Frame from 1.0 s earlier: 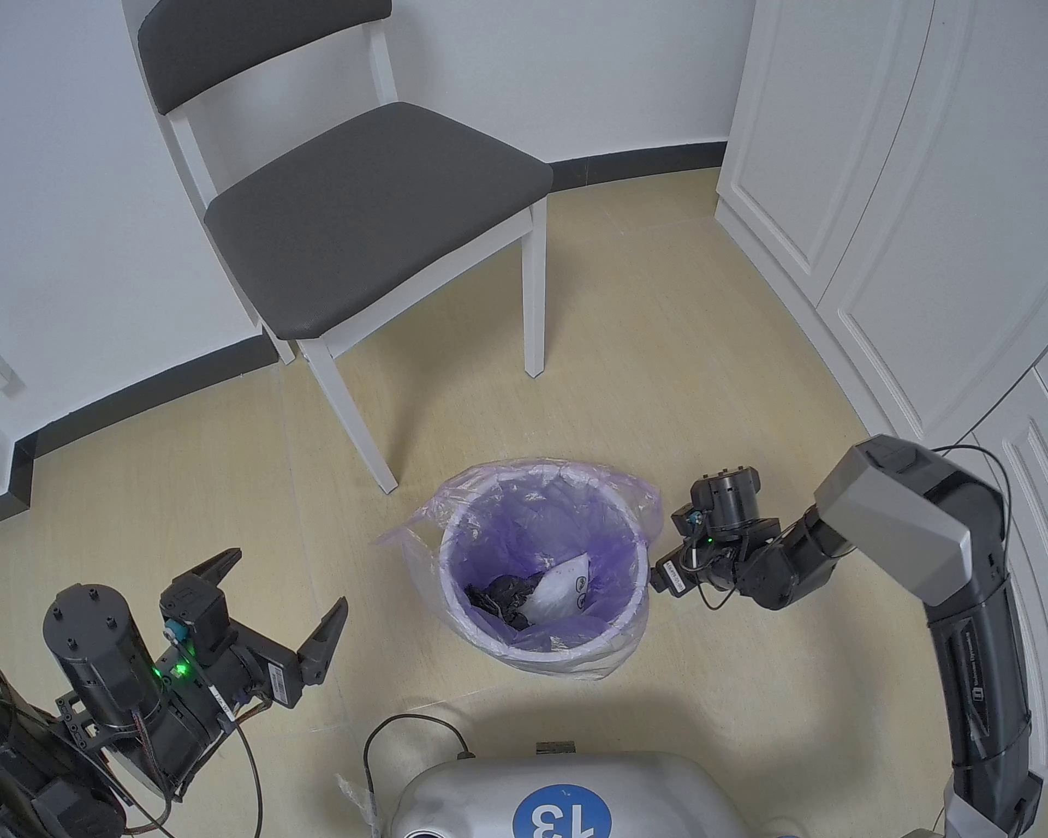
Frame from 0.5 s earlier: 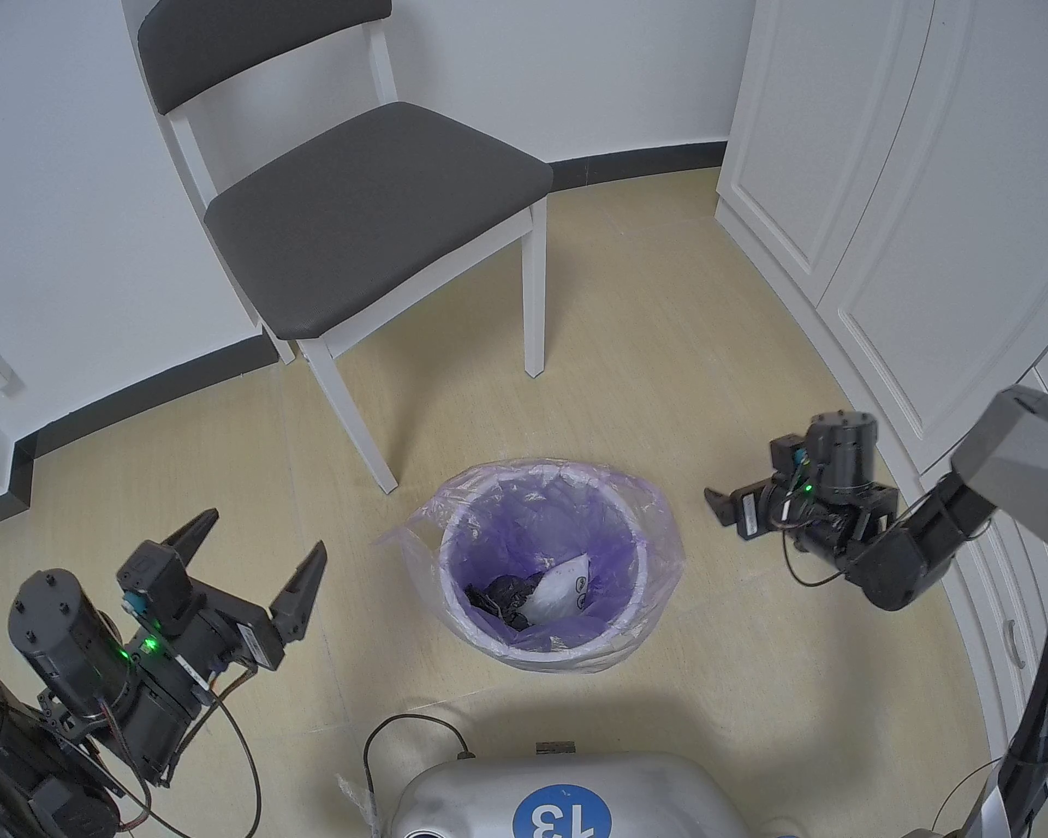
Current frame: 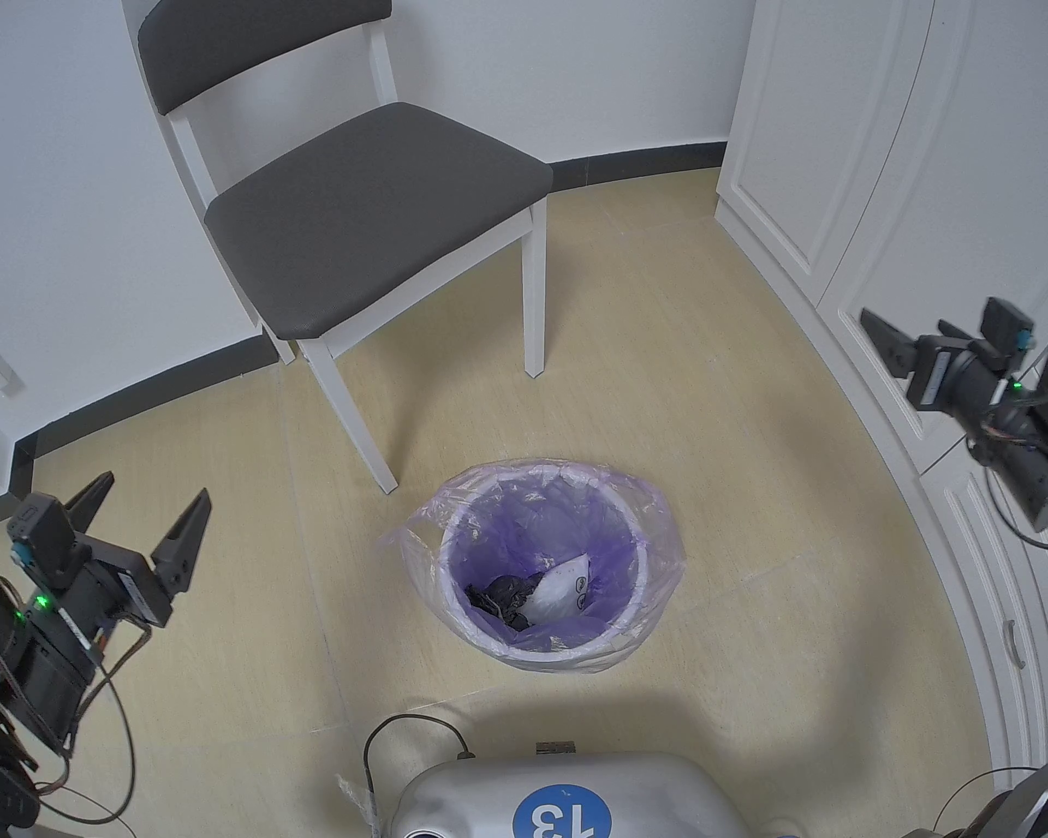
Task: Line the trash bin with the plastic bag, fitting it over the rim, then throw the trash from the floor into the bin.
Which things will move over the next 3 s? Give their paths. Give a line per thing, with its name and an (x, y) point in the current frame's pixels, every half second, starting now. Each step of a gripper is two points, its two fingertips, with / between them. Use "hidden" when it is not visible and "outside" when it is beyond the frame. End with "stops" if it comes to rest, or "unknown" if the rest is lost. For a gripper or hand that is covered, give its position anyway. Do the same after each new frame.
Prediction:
robot's left gripper: (103, 481)/(194, 504) outside/(59, 531) outside/(60, 664) (56, 700)/(135, 735) stops
robot's right gripper: (892, 304)/(962, 321) outside outside (1006, 684)/outside (990, 702)/outside (1011, 679)/outside (1012, 678)/outside

